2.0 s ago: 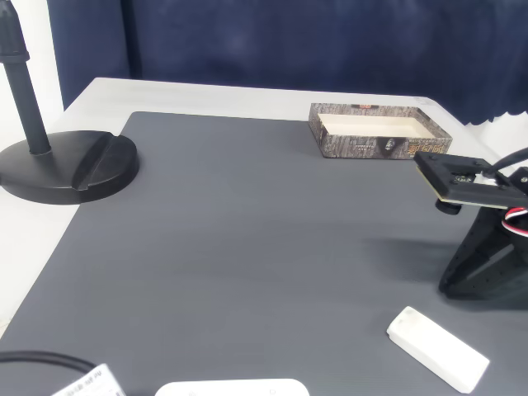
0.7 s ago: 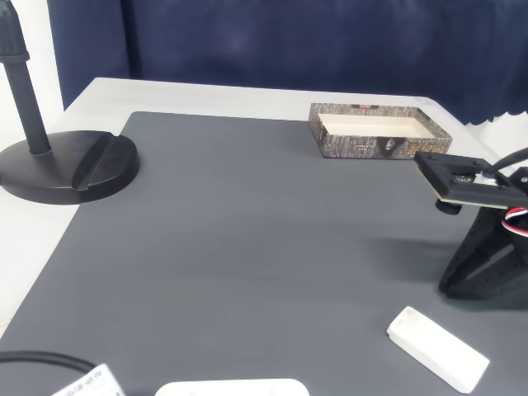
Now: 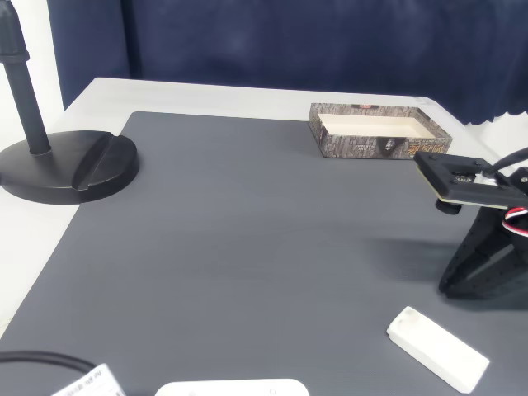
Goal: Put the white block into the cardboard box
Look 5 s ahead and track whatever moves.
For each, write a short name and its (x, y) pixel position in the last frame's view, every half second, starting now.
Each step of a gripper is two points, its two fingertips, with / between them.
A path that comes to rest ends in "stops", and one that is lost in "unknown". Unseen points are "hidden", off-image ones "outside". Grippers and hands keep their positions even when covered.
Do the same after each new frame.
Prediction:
black robot gripper: (448, 295)/(441, 288) (453, 302)/(446, 295) (454, 303)/(446, 296) (455, 304)/(447, 297) (457, 306)/(449, 298) (468, 313)/(459, 305) (473, 320)/(466, 310) (469, 326)/(467, 309) (461, 332)/(469, 304) (452, 338)/(470, 298) (443, 348)/(468, 300)

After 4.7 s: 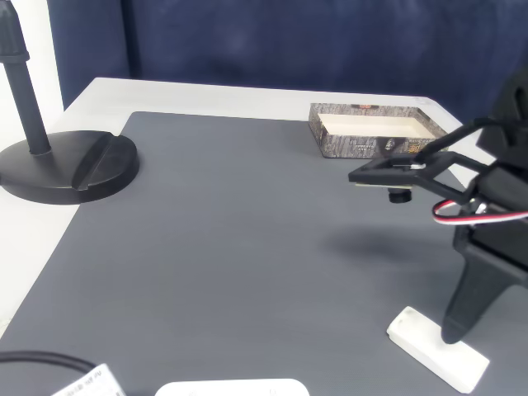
black robot gripper: (449, 340)/(470, 295) (440, 353)/(466, 303) (431, 367)/(461, 310) (421, 378)/(456, 316) (411, 376)/(448, 314) (402, 375)/(440, 312) (398, 375)/(437, 312) (402, 376)/(441, 314) (407, 376)/(443, 318) (411, 374)/(442, 322) (415, 369)/(440, 327)

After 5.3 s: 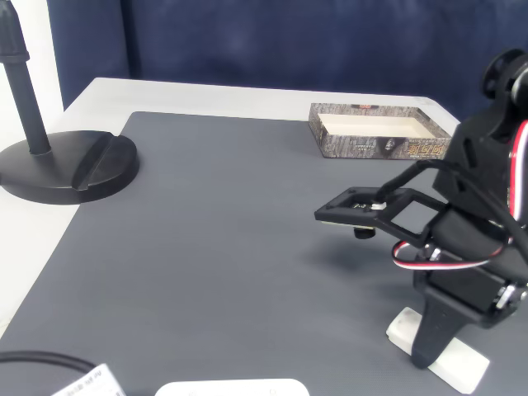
white block: (437, 350) (444, 323) (451, 296) (439, 246) (398, 163) (393, 123) (386, 113) (380, 111) (379, 112) (377, 113) (372, 124)
black robot gripper: (419, 364)/(437, 332) (426, 336)/(442, 306) (433, 309)/(447, 280) (422, 257)/(433, 232) (384, 169)/(392, 152) (382, 128)/(388, 113) (376, 117)/(382, 103) (370, 114)/(375, 101) (374, 118)/(374, 102) (377, 121)/(372, 103) (373, 132)/(367, 114)

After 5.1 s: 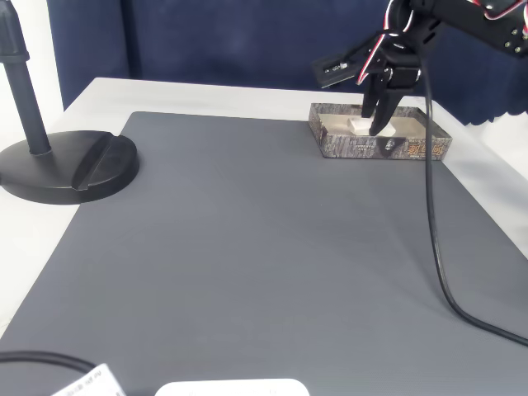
black robot gripper: (372, 134)/(365, 116) (371, 137)/(364, 119) (370, 139)/(363, 122) (376, 124)/(368, 102) (382, 108)/(373, 82) (394, 117)/(383, 90) (410, 142)/(397, 116) (427, 172)/(413, 148) (446, 221)/(435, 205) (464, 269)/(458, 262) (453, 276)/(447, 269)

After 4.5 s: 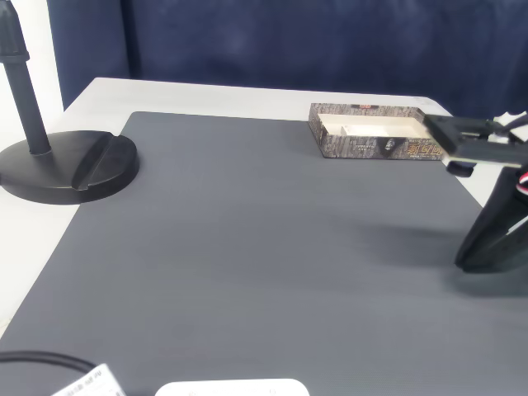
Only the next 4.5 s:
black robot gripper: (464, 269)/(458, 262) (453, 276)/(447, 269) (442, 284)/(436, 276) (440, 287)/(433, 280) (439, 289)/(432, 282) (441, 290)/(434, 283) (443, 291)/(436, 285) stops

